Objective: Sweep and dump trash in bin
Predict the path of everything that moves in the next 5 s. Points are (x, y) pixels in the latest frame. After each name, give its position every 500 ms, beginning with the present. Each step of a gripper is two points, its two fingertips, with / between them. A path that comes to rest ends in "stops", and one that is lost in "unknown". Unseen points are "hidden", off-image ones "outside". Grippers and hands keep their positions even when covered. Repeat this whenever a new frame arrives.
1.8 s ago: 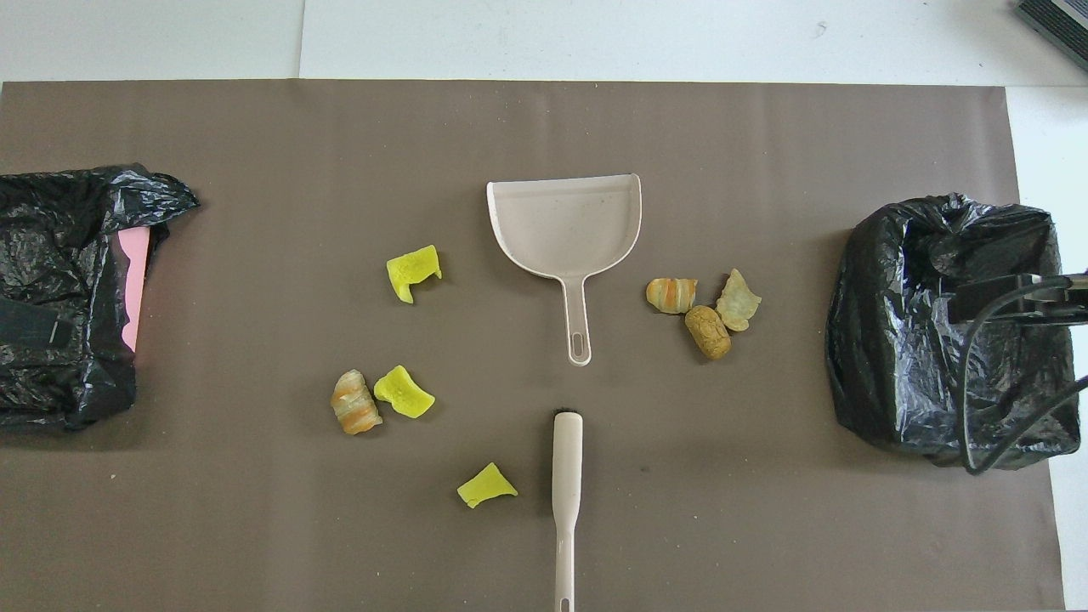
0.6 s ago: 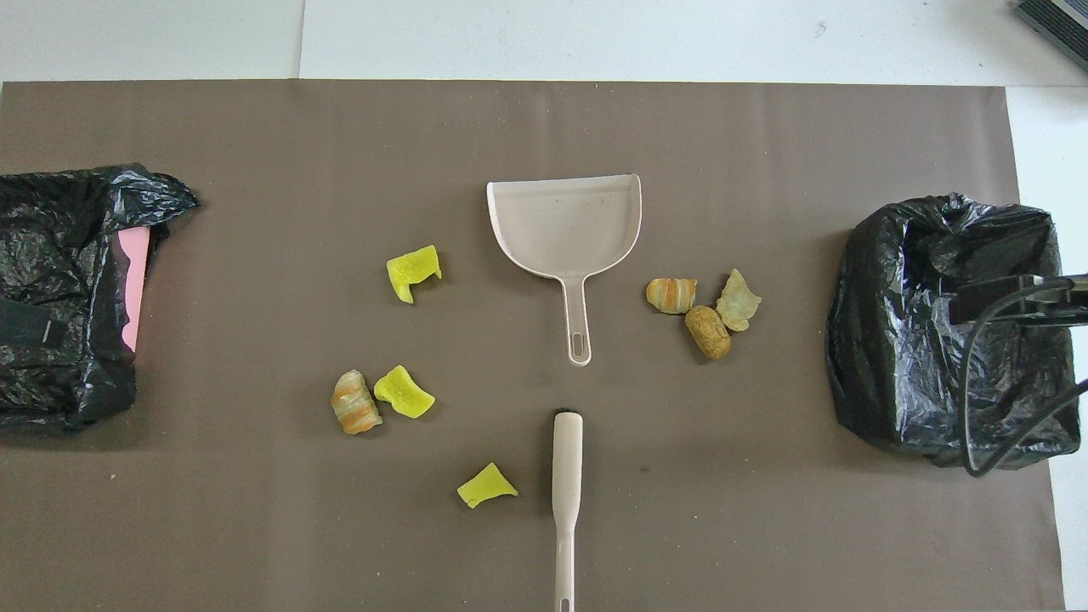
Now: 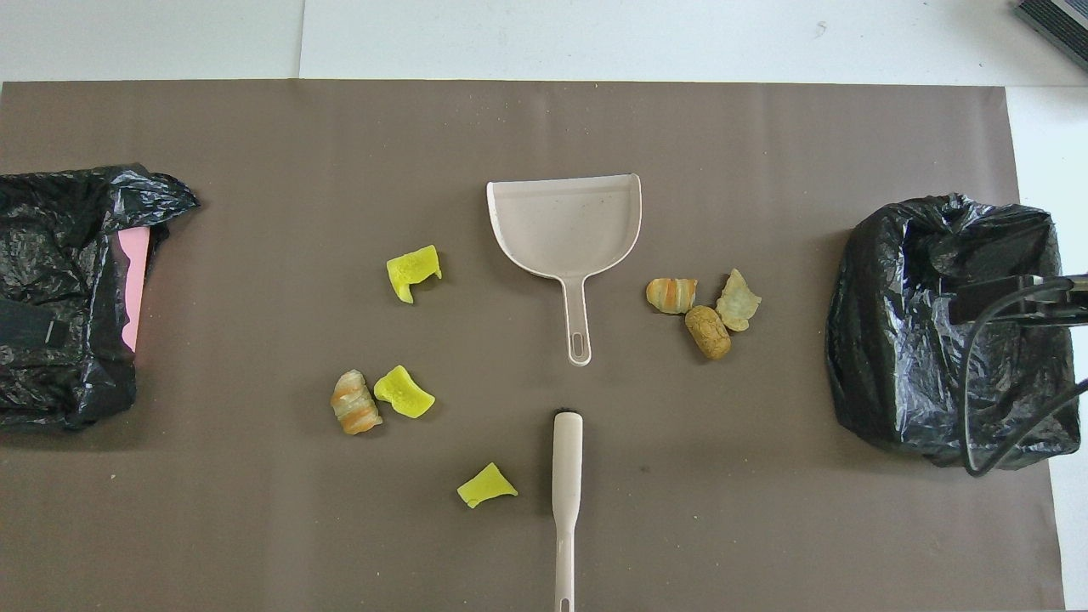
beige hand brush: (566, 505) (566, 505) (566, 505) (566, 505) (566, 505) (566, 505) (566, 505) (566, 505) (561, 507) (526, 511) (495, 530)
yellow sponge wedge: (486, 486) (486, 486) (486, 486) (486, 486) (486, 486) (486, 486) (486, 486) (486, 486) (486, 486) (476, 484) (465, 495)
robot's left gripper: (53, 334)/outside (62, 335)/outside (130, 362)/(24, 340) (325, 447)/(229, 425) (483, 509)/(401, 494) (575, 557)/(506, 547) (593, 567)/(528, 556) (585, 572)/(543, 565) (573, 572)/(554, 570) (525, 582)/(505, 579) (499, 608)/(480, 603)
robot's right gripper: (1058, 312)/(958, 310) (1058, 312)/(958, 310) (1047, 326)/(948, 323) (1003, 359)/(904, 353) (1011, 365)/(913, 355) (1016, 356)/(918, 348) (1014, 349)/(916, 347) (1035, 345)/(939, 348) (1048, 336)/(953, 338) (1042, 316)/(946, 318) (933, 300)/(841, 302)

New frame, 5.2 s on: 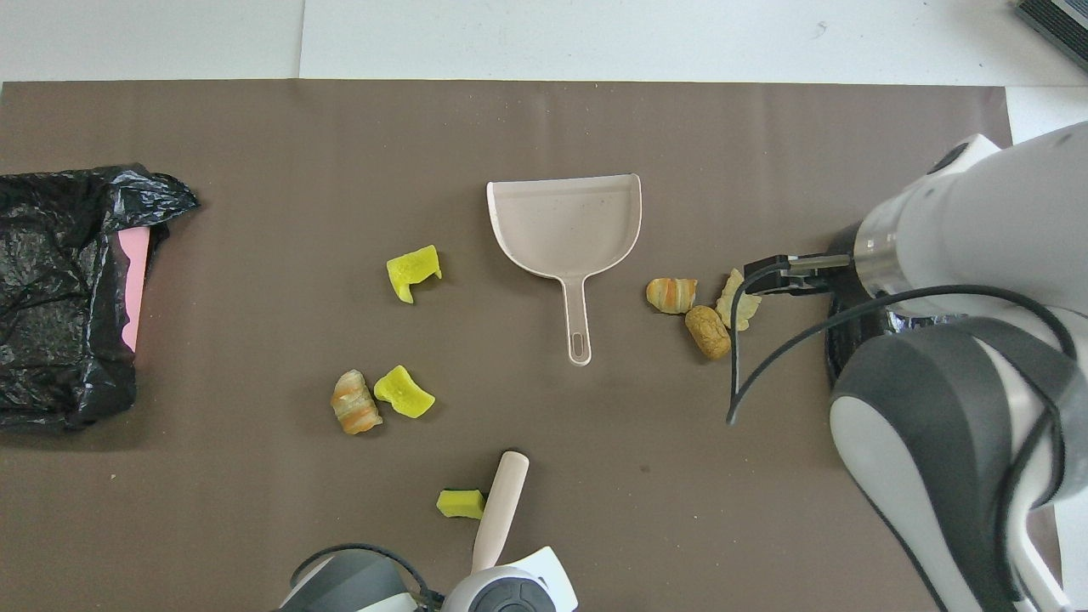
beige dustpan: (566, 238) (566, 238) (566, 238) (567, 237) (572, 231) (573, 239) (573, 297) (592, 322) (604, 355) (586, 380) (568, 402)
beige hand brush: (488, 541) (437, 496) (379, 414) (348, 334) (378, 256) (407, 225) (428, 238) (440, 297) (424, 369) (401, 402) (381, 421)
yellow and green sponge piece: (413, 270) (413, 270) (413, 270) (413, 270) (413, 270) (413, 270) (413, 270) (397, 285) hidden hidden hidden
yellow sponge piece: (403, 393) (392, 384) (371, 368) (362, 359) (362, 359) (362, 359) (362, 359) (362, 359) hidden hidden hidden
yellow sponge wedge: (462, 503) (422, 458) (384, 406) (379, 394) (379, 394) (379, 394) (379, 394) (379, 394) (373, 417) hidden hidden
striped bread roll: (355, 403) (348, 402) (336, 400) (333, 401) (333, 401) (333, 401) (333, 401) (333, 401) (328, 409) (325, 411) hidden
robot's left gripper: outside/(462, 610) (430, 555)/(412, 551) (377, 464)/(358, 462) (352, 391)/(333, 392) (406, 301)/(391, 308) (443, 270)/(430, 280) (464, 274)/(453, 285) (478, 329)/(467, 341) (458, 401)/(444, 412) (429, 445)/(411, 455) (413, 465)/(394, 474)
robot's right gripper: (843, 280)/(759, 283) (664, 289)/(594, 287) (614, 309)/(550, 311) (605, 326)/(547, 330) (595, 323)/(574, 325) (637, 314)/(616, 325) (677, 361)/(661, 380) (715, 364)/(705, 386) (726, 386)/(719, 408) (706, 406)/(701, 430) (685, 407)/(684, 430)

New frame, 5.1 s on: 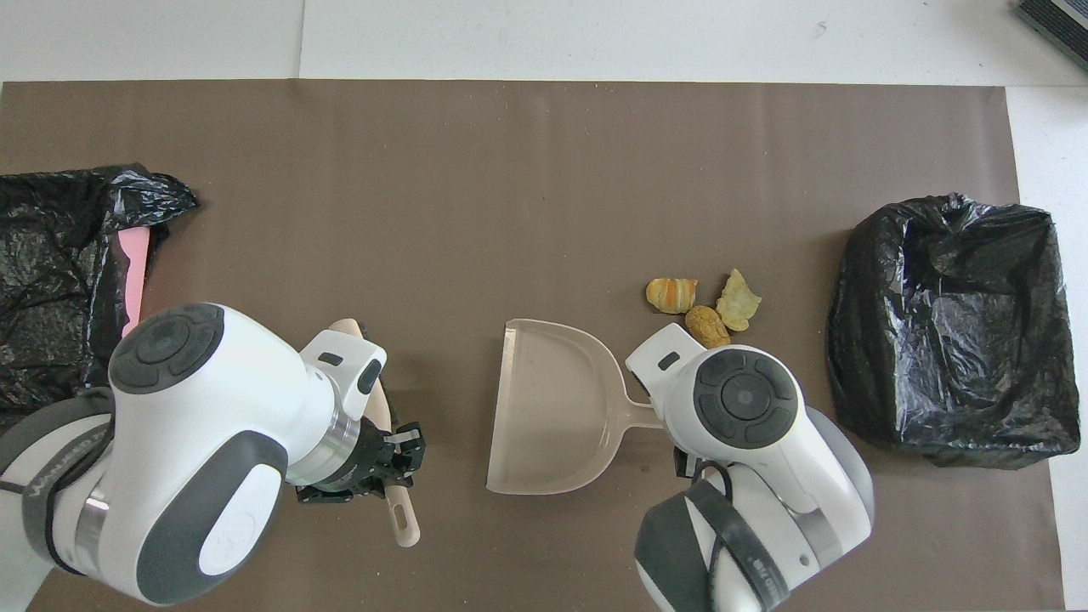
beige dustpan: (563, 408) (529, 407) (510, 405) (495, 408) (513, 417) (522, 418) (522, 418) (526, 414) (534, 408) stops
beige hand brush: (376, 427) (342, 435) (306, 429) (283, 431) (273, 436) (337, 444) (434, 461) (456, 431) (409, 356) (398, 291) (404, 286)
yellow and green sponge piece: hidden hidden (348, 385) (410, 332) (410, 332) (430, 328) (466, 312) (485, 299) stops
yellow sponge piece: hidden hidden (339, 368) (374, 350) (374, 350) (396, 349) (448, 343) (482, 335) (491, 329) stops
yellow sponge wedge: hidden (372, 413) (371, 415) (371, 415) (371, 415) (411, 423) (498, 421) hidden hidden hidden hidden
striped bread roll: hidden hidden (325, 411) (325, 411) (325, 411) (373, 418) (471, 440) (522, 450) (525, 442) stops
robot's left gripper: (407, 474)/(387, 483) (361, 492)/(340, 501) (333, 487)/(311, 496) (298, 487)/(277, 494) (290, 491)/(271, 495) (336, 497)/(318, 498) (450, 523)/(432, 519) (464, 517)/(445, 513) (392, 422)/(373, 418) (386, 339)/(370, 331) (372, 337)/(359, 326)
robot's right gripper: (682, 405)/(681, 429) (647, 410)/(644, 433) (619, 420)/(615, 442) (603, 420)/(599, 442) (631, 427)/(627, 449) (636, 427)/(632, 449) (636, 427)/(632, 449) (636, 427)/(632, 449) (645, 440)/(636, 461) stops

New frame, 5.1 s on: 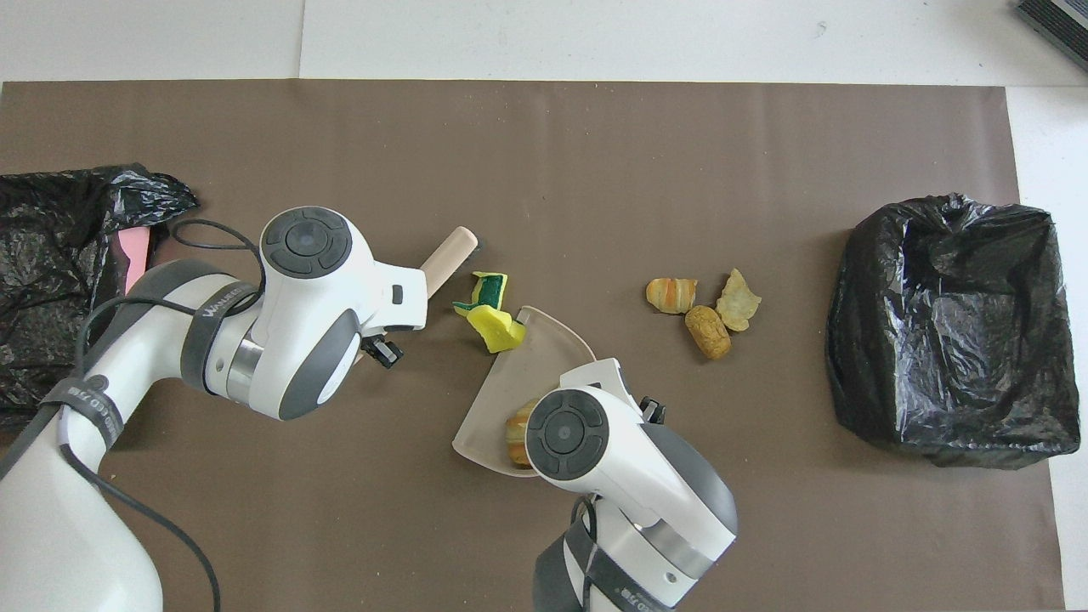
beige dustpan: (536, 403) (536, 403) (536, 403) (536, 402) (551, 393) (663, 360) (860, 312) (1012, 316) (1057, 327) (1057, 341) (1059, 360)
beige hand brush: (405, 287) (449, 372) (470, 390) (432, 382) (405, 380) (419, 412) (482, 505) (509, 548) stops
yellow and green sponge piece: (486, 292) (514, 357) (528, 359) (507, 348) (522, 341) (621, 307) (813, 251) (970, 257) (1004, 281) (976, 302) (962, 315)
yellow sponge piece: (493, 328) (523, 388) (541, 396) (525, 382) (542, 371) (649, 340) (846, 288) (1003, 297) (1043, 312) (1017, 328) (985, 352)
yellow sponge wedge: hidden hidden hidden hidden (578, 390) (691, 371) (883, 327) (1040, 331) (1079, 325) (1070, 335) (1056, 353)
striped bread roll: (524, 437) (524, 437) (524, 437) (521, 438) (544, 429) (647, 404) (832, 358) (987, 363) (1039, 370) (1027, 382) (1017, 400)
robot's left gripper: (374, 344)/(362, 332) (402, 428)/(391, 414) (443, 458)/(428, 448) (421, 447)/(403, 440) (397, 435)/(378, 430) (427, 464)/(408, 464) (494, 571)/(475, 571) outside outside outside (526, 547)/(457, 548)
robot's right gripper: (646, 443)/(636, 463) (646, 443)/(635, 464) (644, 442)/(634, 462) (641, 438)/(632, 459) (671, 423)/(663, 446) (789, 396)/(780, 421) (1002, 366)/(991, 391) outside outside outside outside

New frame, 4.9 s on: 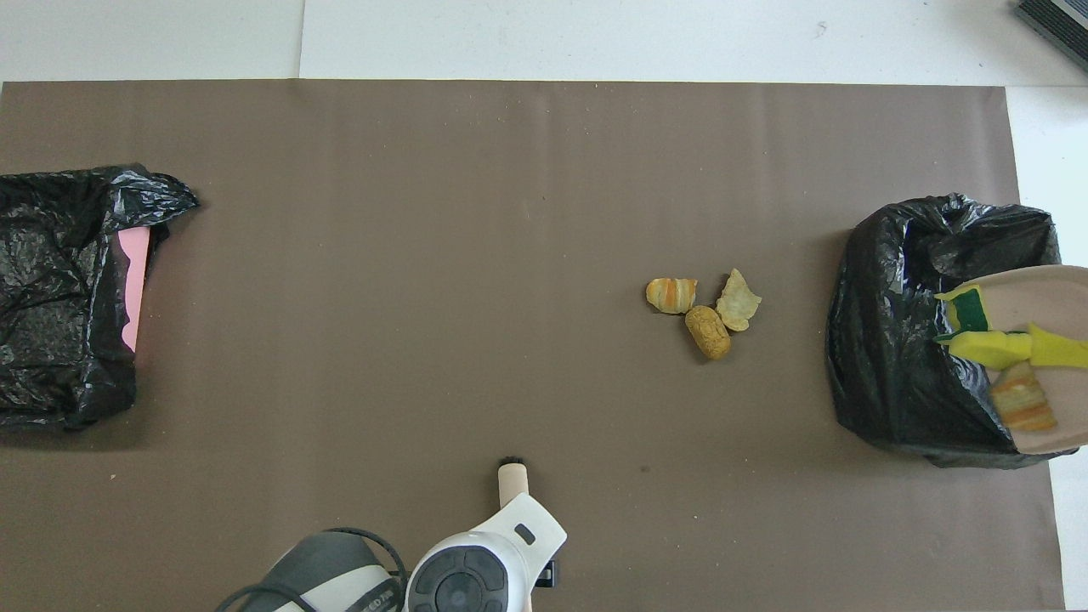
beige dustpan: (1054, 359) (1084, 364) (1085, 328) (1078, 326) (934, 274) (756, 244) (612, 229) (540, 232) (518, 242) stops
yellow and green sponge piece: (964, 311) (956, 333) stops
yellow sponge piece: (989, 348) (966, 370) stops
yellow sponge wedge: (1059, 350) (1039, 368) (1024, 369) stops
striped bread roll: (1022, 400) (994, 403) (993, 403) (993, 403) (993, 403) hidden (993, 403) stops
robot's left gripper: (535, 570)/(467, 572) (457, 407)/(382, 407) (320, 321)/(229, 311) (146, 302)/(38, 290) (105, 306)/outside (107, 323)/outside (82, 328)/outside (78, 319)/outside (72, 306)/outside (82, 305)/outside (69, 307)/outside
robot's right gripper: outside outside outside outside outside (843, 336)/(821, 354) (650, 342)/(626, 347) (551, 335)/(529, 336) (522, 342)/(500, 342) (531, 344)/(506, 343) (552, 347)/(486, 345)

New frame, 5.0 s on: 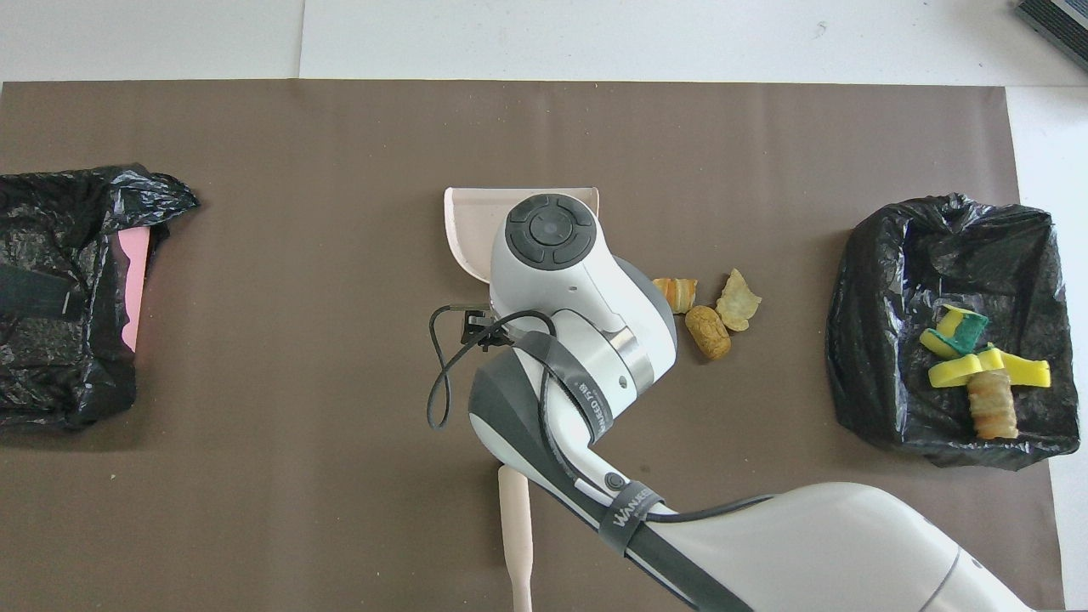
beige dustpan: (522, 248) (522, 248) (522, 248) (522, 248) (522, 248) (522, 248) (522, 248) (521, 248) (514, 243) (498, 259) (515, 286)
beige hand brush: (517, 547) (517, 547) (517, 547) (517, 547) (517, 547) (521, 547) (561, 543) (635, 523) (764, 419) (788, 330) (775, 337)
robot's left gripper: (69, 307)/outside (69, 318)/outside (126, 302)/(19, 286) (361, 302)/(279, 281) (514, 316)/(446, 307) (539, 323)/(476, 319) (541, 328)/(485, 326) (529, 320)/(506, 320) (509, 315)/(488, 312) (447, 328)/(429, 314) (452, 352)/(441, 333)
robot's right gripper: (552, 346)/(487, 343) (558, 447)/(483, 447) (564, 597)/(491, 605) (562, 610)/outside outside outside outside (657, 610)/outside (790, 490)/(768, 491) (806, 385)/(787, 388) (791, 393)/(773, 396)

